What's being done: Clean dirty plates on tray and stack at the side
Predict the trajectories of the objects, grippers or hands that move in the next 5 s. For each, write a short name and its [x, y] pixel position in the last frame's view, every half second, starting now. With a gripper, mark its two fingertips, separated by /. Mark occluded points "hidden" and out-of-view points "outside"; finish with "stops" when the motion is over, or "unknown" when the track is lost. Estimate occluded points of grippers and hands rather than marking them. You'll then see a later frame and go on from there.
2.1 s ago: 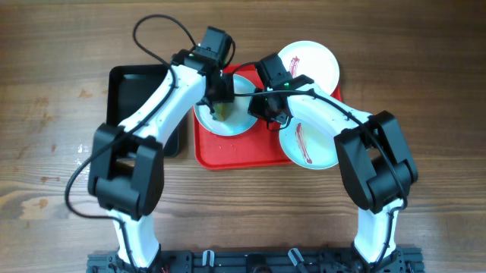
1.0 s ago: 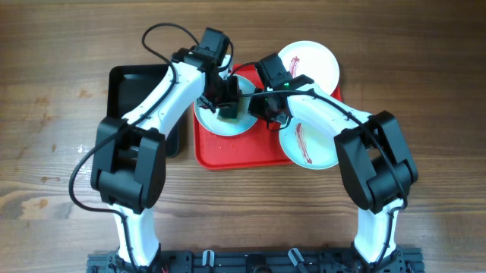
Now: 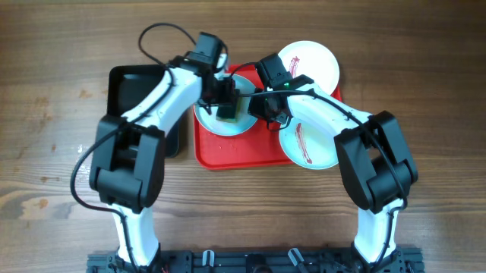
green and yellow sponge: [226, 111] [228, 113] [229, 114] [231, 115] [222, 115] [211, 121] [215, 127] [217, 120] [218, 112] [217, 102] [212, 95]
robot's left gripper: [219, 99]/[236, 99] [223, 100]/[236, 101] [232, 102]/[233, 103] [232, 105]/[233, 105] [228, 103]/[228, 103] [206, 120]/[206, 120] [232, 118]/[232, 118] [235, 99]/[235, 99] [211, 111]/[211, 111] [217, 87]/[217, 87] [204, 83]/[204, 83]
robot's right gripper: [261, 113]/[261, 113] [261, 113]/[261, 113] [261, 113]/[261, 113] [261, 113]/[261, 113] [261, 113]/[261, 113] [260, 113]/[261, 113] [264, 111]/[264, 111] [264, 109]/[264, 109] [261, 111]/[262, 111] [250, 99]/[259, 101] [257, 105]/[258, 105]

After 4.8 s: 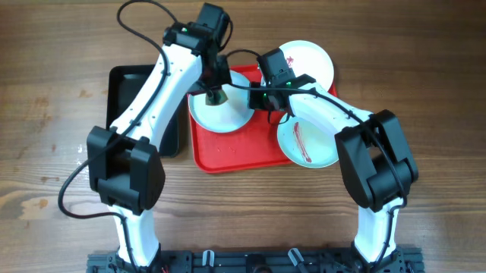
green and yellow sponge: [216, 96] [207, 93] stops
light blue plate: [222, 102] [231, 97] [260, 89] [274, 89] [282, 85] [260, 107] [238, 126] [262, 110] [250, 110] [246, 111] [245, 111]
robot's left gripper: [213, 86]/[213, 86] [202, 83]/[202, 83] stops
robot's right gripper: [256, 100]/[257, 100] [265, 95]/[265, 95] [298, 83]/[298, 83] [305, 79]/[305, 79] [303, 75]/[303, 75] [282, 96]/[282, 96] [267, 108]/[267, 108] [310, 88]/[310, 88] [339, 80]/[345, 81] [272, 99]/[282, 98] [274, 108]/[285, 107]

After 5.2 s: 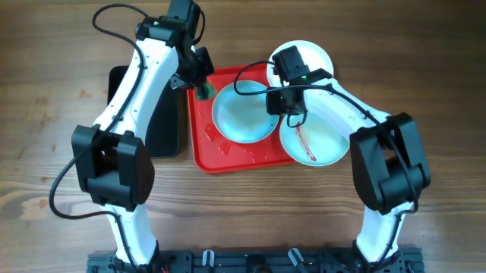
light blue plate: [245, 111] [241, 108] [241, 100] [318, 73] [389, 96] [392, 108] stops
mint green plate: [315, 134] [312, 135] [312, 135] [312, 135] [312, 135] [312, 135] [312, 135] [312, 135] [312, 135] [311, 134] [305, 131]
robot's right gripper: [273, 106]/[283, 106] [275, 109]/[275, 109] [279, 101]/[279, 101] [353, 86]/[353, 87] [417, 119]/[417, 119] [417, 121]/[425, 132] [395, 101]/[406, 112] [335, 112]/[351, 118] [342, 117]/[359, 121] [342, 126]/[350, 127] [341, 137]/[341, 137]

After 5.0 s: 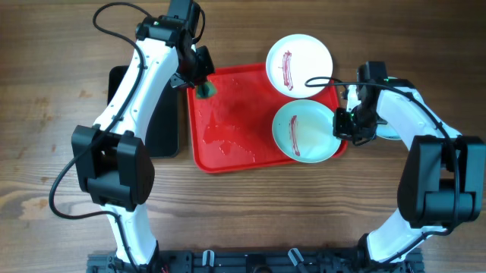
green and yellow sponge: [206, 89] [205, 89] [205, 90] [203, 92] [206, 95] [213, 100] [215, 111] [219, 127] [226, 138] [224, 133] [220, 125]
mint green plate: [307, 131] [274, 130] [249, 128] [241, 123] [238, 121] [234, 123] [233, 126] [234, 126] [233, 125] [232, 123] [232, 121]
robot's left gripper: [203, 80]/[203, 80] [203, 80]/[203, 80] [202, 83]/[202, 83] [202, 84]/[202, 84] [205, 85]/[206, 85] [213, 86]/[213, 86] [216, 103]/[216, 103] [219, 123]/[219, 123] [240, 134]/[240, 134] [213, 121]/[213, 121] [216, 112]/[216, 112]
robot's right gripper: [341, 136]/[341, 136] [317, 139]/[317, 139] [275, 135]/[276, 136] [273, 127]/[274, 127] [262, 124]/[276, 127] [267, 128]/[267, 128] stops

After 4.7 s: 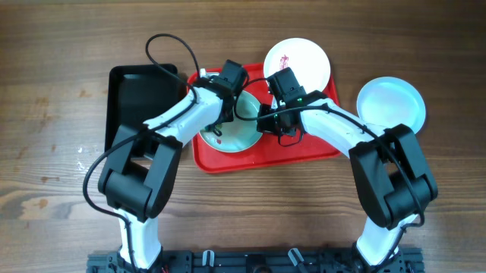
green and yellow sponge: [217, 126] [223, 124] [238, 119] [218, 130] [228, 134] [221, 126] [218, 125] [226, 144] [223, 141] [221, 137] [221, 130]
robot's left gripper: [207, 114]/[207, 114] [227, 115]/[227, 115] [243, 111]/[243, 111] [219, 122]/[219, 122] [232, 125]/[232, 125] [215, 104]/[215, 104] [217, 114]/[217, 114] [237, 142]/[237, 142] [240, 116]/[241, 116] [217, 118]/[217, 118] [238, 132]/[238, 132]

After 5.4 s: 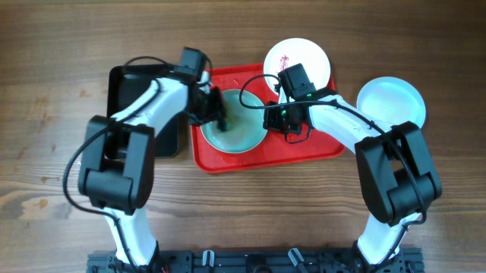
green and yellow sponge: [222, 123] [213, 108] [211, 111] [209, 111] stops
mint green plate: [235, 121] [233, 121] [233, 120] [246, 105] [268, 100] [278, 89] [278, 73] [272, 65] [269, 81] [270, 110] [353, 84]
robot's left gripper: [223, 115]/[223, 115] [211, 99]/[211, 99] [208, 100]/[208, 100] [206, 101]/[206, 101] stops
robot's right gripper: [268, 126]/[268, 126] [263, 119]/[268, 120] [265, 121]/[265, 121] [281, 104]/[282, 104] [304, 100]/[304, 100] [299, 95]/[300, 95] [302, 83]/[302, 83] [297, 77]/[298, 77] [291, 96]/[292, 95] [307, 102]/[308, 102] [394, 96]/[394, 96]

